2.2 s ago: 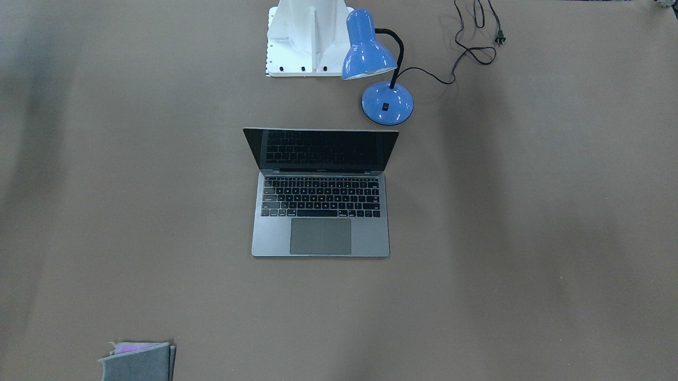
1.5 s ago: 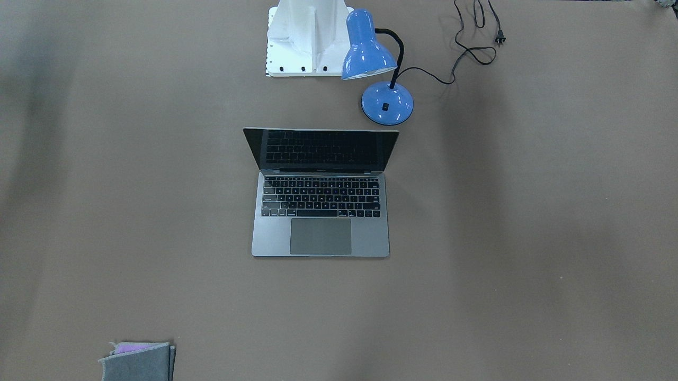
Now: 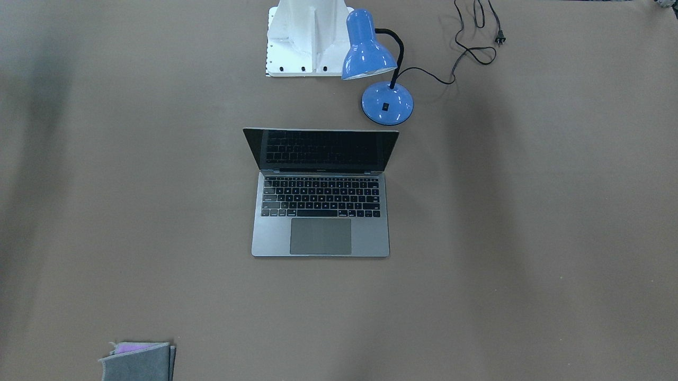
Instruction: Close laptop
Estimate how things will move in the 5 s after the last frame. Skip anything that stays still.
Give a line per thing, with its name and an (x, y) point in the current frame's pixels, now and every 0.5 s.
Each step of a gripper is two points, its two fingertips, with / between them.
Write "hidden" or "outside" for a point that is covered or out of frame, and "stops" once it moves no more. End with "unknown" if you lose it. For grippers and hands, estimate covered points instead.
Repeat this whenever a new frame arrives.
robot's left gripper: outside outside (626, 150)/(593, 125) (538, 138)/(509, 114) (474, 130)/(446, 109) (438, 118)/(425, 109) (404, 109)/(404, 109) (386, 111)/(386, 111) (378, 120)/(378, 120) (371, 126)/(371, 126) (371, 134)/(371, 134)
robot's right gripper: outside outside (54, 130)/(14, 140) (109, 94)/(72, 100) (180, 82)/(145, 83) (222, 74)/(205, 74) (238, 82)/(238, 82) (255, 92)/(255, 92) (260, 115)/(260, 115) (266, 129)/(266, 129) (260, 141)/(260, 141)

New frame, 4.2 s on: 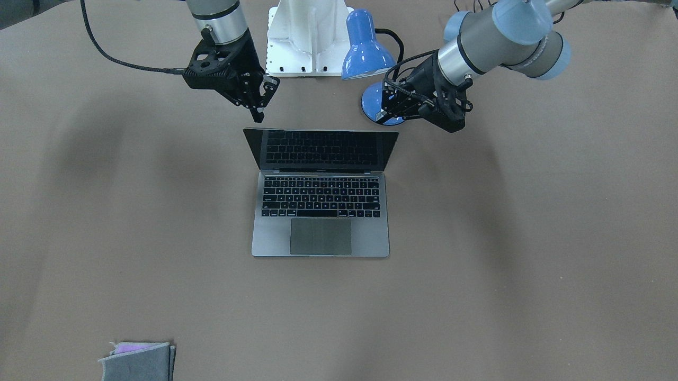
silver laptop: (321, 192) (321, 197) (321, 202) (321, 206) (321, 209) stops
robot's left gripper: (373, 123)/(373, 123) (370, 128)/(370, 128) (371, 140)/(371, 140) (375, 159)/(375, 159) (370, 183)/(370, 183) (371, 205)/(371, 205) (372, 227)/(372, 227) (373, 236)/(373, 236) (372, 236)/(372, 236) (368, 229)/(368, 229) (402, 209)/(397, 208)
robot's right gripper: (261, 123)/(261, 123) (265, 133)/(265, 133) (258, 148)/(258, 148) (266, 167)/(266, 167) (264, 182)/(264, 182) (267, 196)/(267, 196) (270, 213)/(270, 213) (270, 225)/(270, 225) (270, 226)/(270, 226) (262, 227)/(262, 227) (218, 222)/(201, 219)

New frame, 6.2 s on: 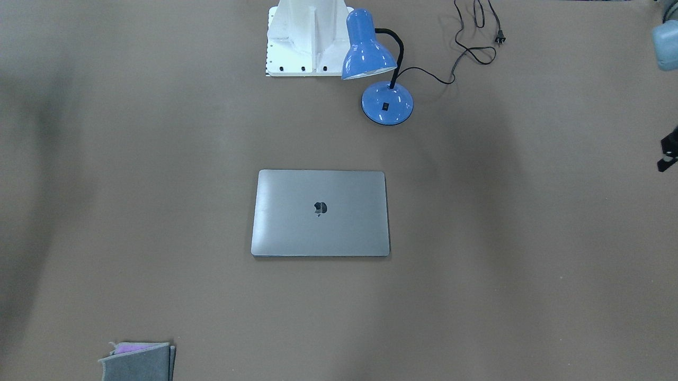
robot's left gripper: outside/(649, 170) outside outside outside outside outside stops

